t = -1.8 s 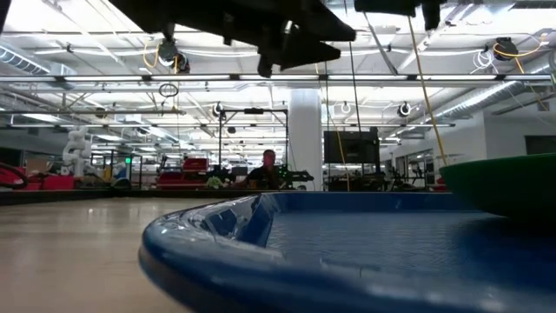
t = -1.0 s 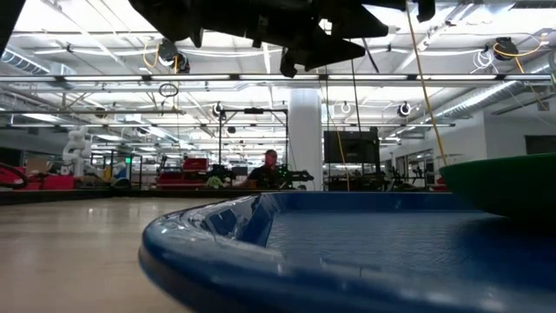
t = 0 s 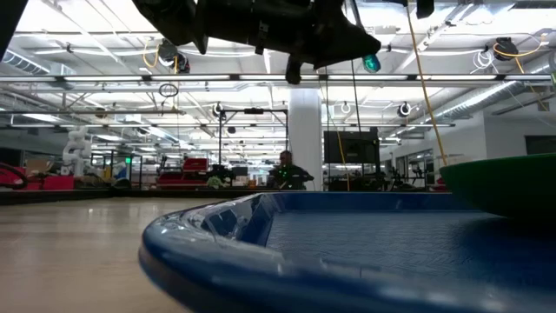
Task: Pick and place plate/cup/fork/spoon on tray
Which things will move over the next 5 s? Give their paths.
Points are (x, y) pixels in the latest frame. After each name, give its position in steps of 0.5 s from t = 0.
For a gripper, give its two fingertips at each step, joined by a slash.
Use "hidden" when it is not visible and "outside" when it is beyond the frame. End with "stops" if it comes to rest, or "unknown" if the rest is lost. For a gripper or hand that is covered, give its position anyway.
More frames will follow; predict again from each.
iridescent fork: (363, 38) (368, 34) (374, 30) (377, 28) (379, 32) (390, 27) (374, 29) (365, 34) (360, 39) (354, 42) (348, 45)
robot's left gripper: (381, 45)/(382, 44) (394, 36)/(395, 35) (397, 28)/(397, 27) (397, 27)/(398, 25) (391, 37)/(396, 23) (349, 2)/outside outside outside (338, 3)/outside outside outside
robot's right gripper: outside outside outside/(371, 8) (364, 11)/(363, 16) (366, 8)/(366, 9) (384, 13)/(384, 13) (365, 10)/(365, 10) (355, 31)/(355, 31) (359, 36)/(359, 36) (356, 39)/(356, 39) (347, 43)/(347, 43)

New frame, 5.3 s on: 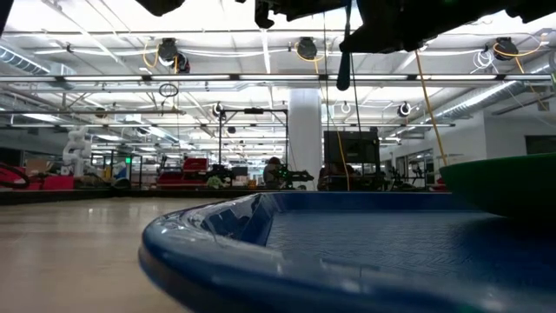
iridescent fork: (346, 47) (346, 48) (347, 49) (341, 39) (346, 27) (382, 90) (424, 138) (426, 160) (430, 193) (421, 206) (381, 209)
robot's left gripper: outside outside outside outside outside (376, 3)/outside (396, 94)/(398, 92) (388, 129)/(391, 125) (394, 141)/(397, 137) (399, 158)/(402, 154) (385, 174)/(388, 170)
robot's right gripper: (348, 45)/(348, 45) (348, 46)/(348, 46) (348, 47)/(348, 47) (359, 25)/(364, 24) outside outside outside outside stops

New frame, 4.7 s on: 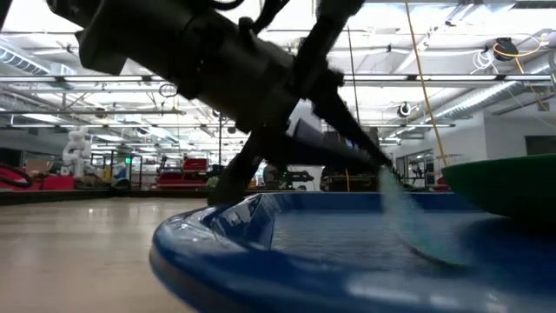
iridescent fork: (404, 207) (365, 210) (365, 220) (366, 230) (366, 230) (366, 230) (366, 230) (371, 232) (390, 235) (375, 231) (376, 232)
robot's left gripper: (391, 169)/(394, 165) (384, 174)/(387, 170) (365, 192)/(384, 172) (368, 195)/(389, 173) (367, 106)/(389, 84) (354, 143)/(376, 129) (344, 229)/(364, 230) (357, 242)/(376, 247) (414, 222)/(443, 220) (366, 229)/(383, 227) (394, 241)/(395, 241)

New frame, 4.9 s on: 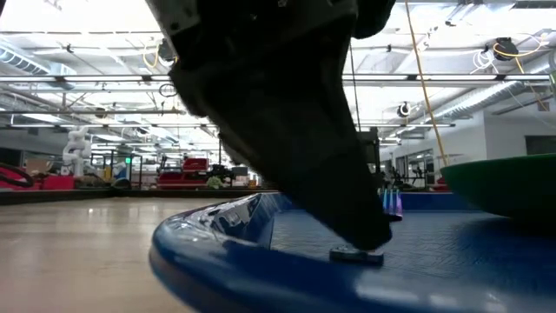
iridescent fork: (375, 231) (379, 234) (382, 237) (398, 236) (415, 235) (423, 234) (403, 228) (382, 222) stops
robot's left gripper: (383, 242)/(385, 242) (454, 263)/(454, 263) (514, 215)/(514, 215) (343, 194)/(343, 194) (358, 226)/(358, 226) (344, 229)/(345, 229) (324, 220)/(324, 220) (325, 196)/(325, 196) (355, 208)/(356, 209) (351, 195)/(351, 195) (325, 202)/(326, 202)

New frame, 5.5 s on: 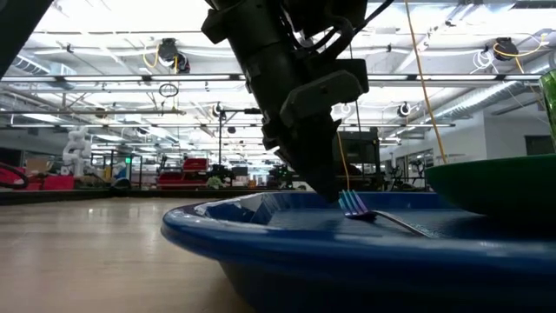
iridescent spoon: hidden hidden hidden hidden hidden hidden hidden hidden hidden (30, 221) (92, 188)
robot's left gripper: (335, 200)/(335, 200) (348, 193)/(348, 193) (328, 208)/(328, 208) (343, 199)/(343, 199) (293, 149)/(293, 149) (137, 172)/(140, 171) outside/(1, 166) outside outside/(8, 233) (16, 230)/(49, 230) (85, 232)/(87, 232)

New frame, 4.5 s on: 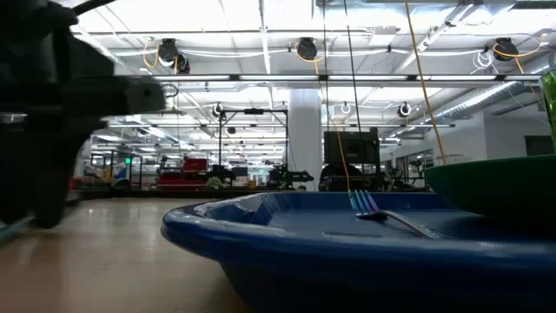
iridescent spoon: (30, 221) (92, 188) (153, 155) (228, 130) (309, 133) (320, 183) (322, 204) (328, 206) (330, 207) stops
robot's left gripper: (16, 230)/(49, 230) (85, 232)/(87, 232) (156, 193)/(160, 192) (257, 139)/(259, 139) (316, 144)/(317, 143) (322, 184)/(324, 183) (325, 195)/(327, 195) (321, 200)/(338, 192) (317, 194)/(333, 187) (324, 57)/(336, 48) (270, 29)/(276, 24)

